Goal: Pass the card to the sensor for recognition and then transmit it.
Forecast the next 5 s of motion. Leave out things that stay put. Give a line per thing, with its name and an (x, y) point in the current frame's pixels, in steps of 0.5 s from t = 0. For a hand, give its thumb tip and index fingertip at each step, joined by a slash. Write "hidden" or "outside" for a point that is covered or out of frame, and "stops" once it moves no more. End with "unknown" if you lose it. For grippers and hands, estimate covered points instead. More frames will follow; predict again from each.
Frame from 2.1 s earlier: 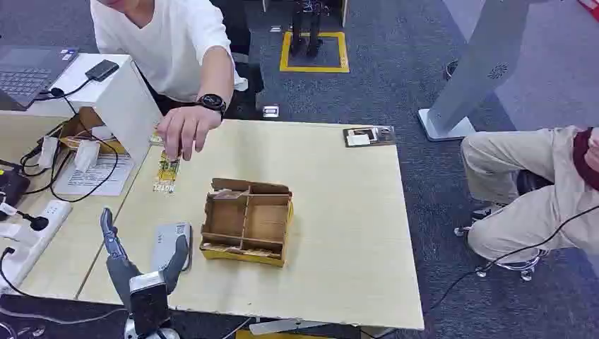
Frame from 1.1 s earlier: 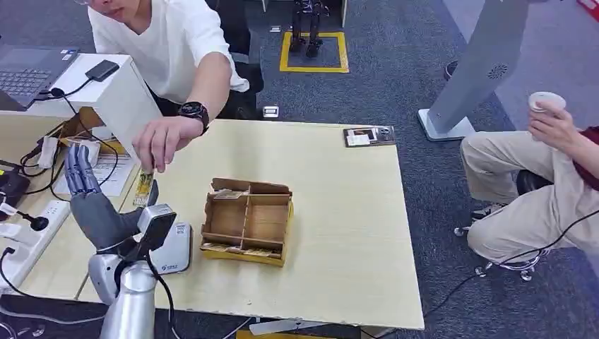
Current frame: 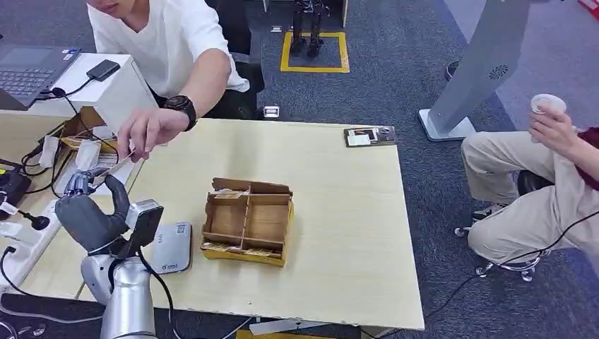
yellow printed card: (114, 169) (114, 171) (114, 174) (95, 194) (93, 220) (100, 242) (119, 245) (126, 245) (141, 248) (156, 251) (152, 249)
gray card reader: (172, 248) (172, 248) (172, 248) (172, 248) (172, 248) (168, 248) (150, 248) (151, 247) (155, 249) stops
white cup: (548, 111) (545, 122) (544, 150) (538, 182) (535, 191) (532, 192) (527, 186) (518, 185) (516, 190) (515, 195) (522, 174)
robot hand: (108, 177)/(97, 172) (106, 179)/(97, 175) (105, 184)/(97, 179) (85, 202)/(78, 197) (86, 228)/(77, 222) (94, 250)/(83, 244) (111, 251)/(101, 246) (120, 250)/(112, 243) (137, 255)/(129, 246) (153, 259)/(146, 249) (149, 257)/(140, 248)
human hand with watch on the left: (130, 151)/(123, 159) (162, 139)/(158, 144) (201, 143)/(207, 146) (202, 146)/(208, 149) (186, 172)/(189, 181) (166, 201)/(165, 215) (152, 211)/(153, 225) (148, 204)/(152, 223) (151, 207)/(156, 224) (154, 210)/(159, 225) (150, 203)/(160, 214)
human hand on the right: (540, 106)/(531, 116) (537, 118)/(528, 127) (537, 151)/(527, 157) (530, 182)/(524, 188) (527, 191)/(521, 196) (525, 192)/(518, 197) (521, 186)/(516, 193) (513, 183)/(508, 192) (511, 188)/(505, 195) (509, 192)/(502, 198) (516, 171)/(508, 177)

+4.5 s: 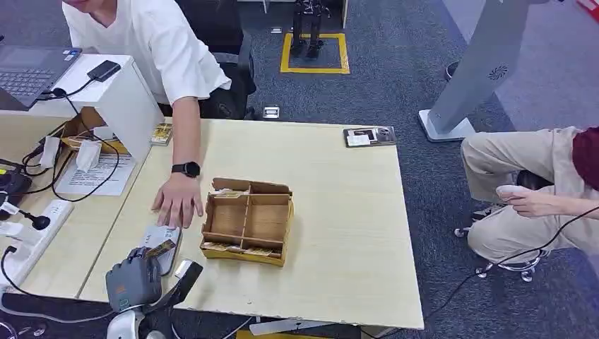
yellow printed card: (156, 251) (152, 249) (147, 248) (140, 223) (133, 192) (126, 161) (179, 113) (190, 120) (188, 127) (187, 131) (185, 134)
white cup: (515, 195) (522, 174) (530, 153) (533, 137) (535, 121) (536, 106) hidden (596, 122) (589, 116) (581, 110) (573, 103)
robot hand: (153, 259)/(146, 249) (149, 257)/(140, 248) (144, 255)/(135, 247) (137, 233)/(128, 225) (129, 207)/(120, 198) (122, 180)/(112, 170) (154, 199)/(103, 166) (188, 231)/(134, 189) (201, 236)/(161, 192) (210, 234)/(184, 189) (218, 232)/(208, 186)
human hand with watch on the left: (154, 210)/(159, 225) (150, 203)/(160, 214) (146, 197)/(160, 203) (143, 183)/(151, 186) (140, 166)/(141, 166) (137, 150)/(130, 147) (177, 100)/(177, 106) (181, 113)/(184, 120) (193, 135)/(199, 141) (211, 154)/(218, 160) (228, 174)/(238, 180)
human hand on the right: (509, 192)/(502, 198) (516, 171)/(508, 177) (524, 149)/(515, 156) (526, 132)/(518, 140) (528, 116)/(519, 125) (530, 100)/(520, 110) (586, 122)/(579, 131) (595, 110)/(586, 122) (585, 102)/(577, 115) (574, 96)/(566, 111) (563, 91)/(556, 107)

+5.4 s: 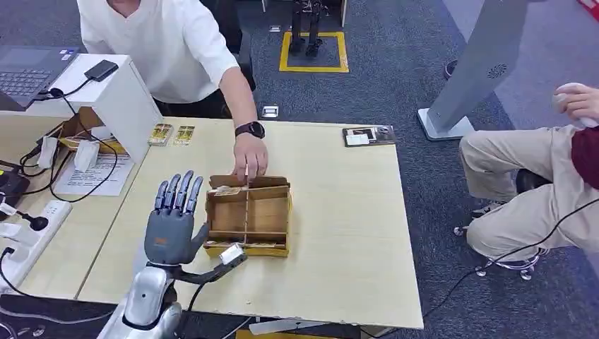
divided cardboard box: (248, 216) (244, 200) (244, 200) (244, 201) (243, 203) (241, 205) (236, 208) (230, 214) stops
yellow patterned card: (222, 244) (216, 223) (216, 223) (215, 223) (213, 224) (211, 226) (208, 231) (204, 237) (203, 239) (205, 237) hidden
white cup: (575, 103) (572, 102) (577, 103) (579, 112) (581, 121) (580, 126) (573, 124) (570, 123) (575, 116) (592, 82) (578, 54)
robot hand: (207, 225)/(200, 178) (189, 222)/(197, 171) (187, 216)/(197, 166) (183, 233)/(195, 183) (179, 249)/(192, 200) (180, 258)/(195, 210) (191, 256)/(207, 211) (198, 249)/(209, 224) (200, 245)/(208, 232) (200, 241)/(208, 228) (159, 199)/(180, 189)
human hand with watch on the left: (234, 175)/(241, 180) (231, 157)/(240, 162) (221, 161)/(230, 168) (220, 161)/(230, 168) (219, 162)/(230, 168) (219, 164)/(229, 170) (218, 168)/(229, 175) (217, 173)/(229, 179) (217, 175)/(229, 181) (216, 175)/(231, 179) (215, 157)/(228, 165)
human hand on the right: (563, 89)/(558, 104) (559, 86)/(555, 101) (566, 89)/(562, 105) (569, 99)/(564, 114) (573, 109)/(567, 122) (571, 114)/(566, 126) (563, 112)/(557, 122) (559, 110)/(552, 120) (566, 102)/(559, 112) (590, 81)/(580, 86) (577, 53)/(563, 56)

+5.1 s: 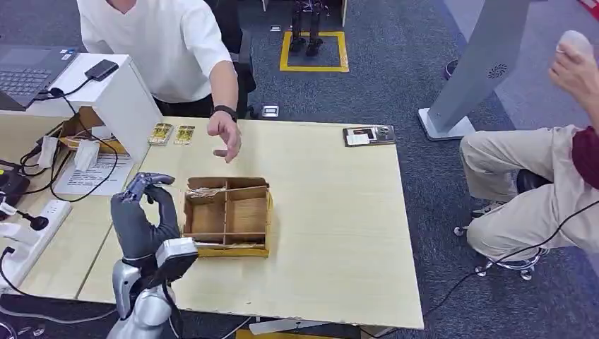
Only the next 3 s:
yellow patterned card: hidden hidden hidden (151, 144) (164, 139) hidden hidden
white cup: (574, 50) (550, 59) (525, 69) (525, 78) (546, 81) hidden hidden
robot hand: (149, 188)/(173, 180) (142, 176)/(155, 168) (136, 164)/(137, 155) (141, 163)/(126, 149) (159, 184)/(122, 163) (168, 211)/(117, 191) (177, 238)/(112, 219)
human hand with watch on the left: (214, 153)/(227, 162) (193, 149)/(202, 158) (173, 146)/(176, 153) (166, 137)/(166, 144) (174, 128)/(177, 136) (175, 131)/(180, 140) (175, 134)/(183, 143)
human hand on the right: (573, 47)/(558, 51) (554, 55)/(534, 60) (536, 63)/(510, 70) (538, 69)/(508, 78) (558, 72)/(527, 81) outside outside

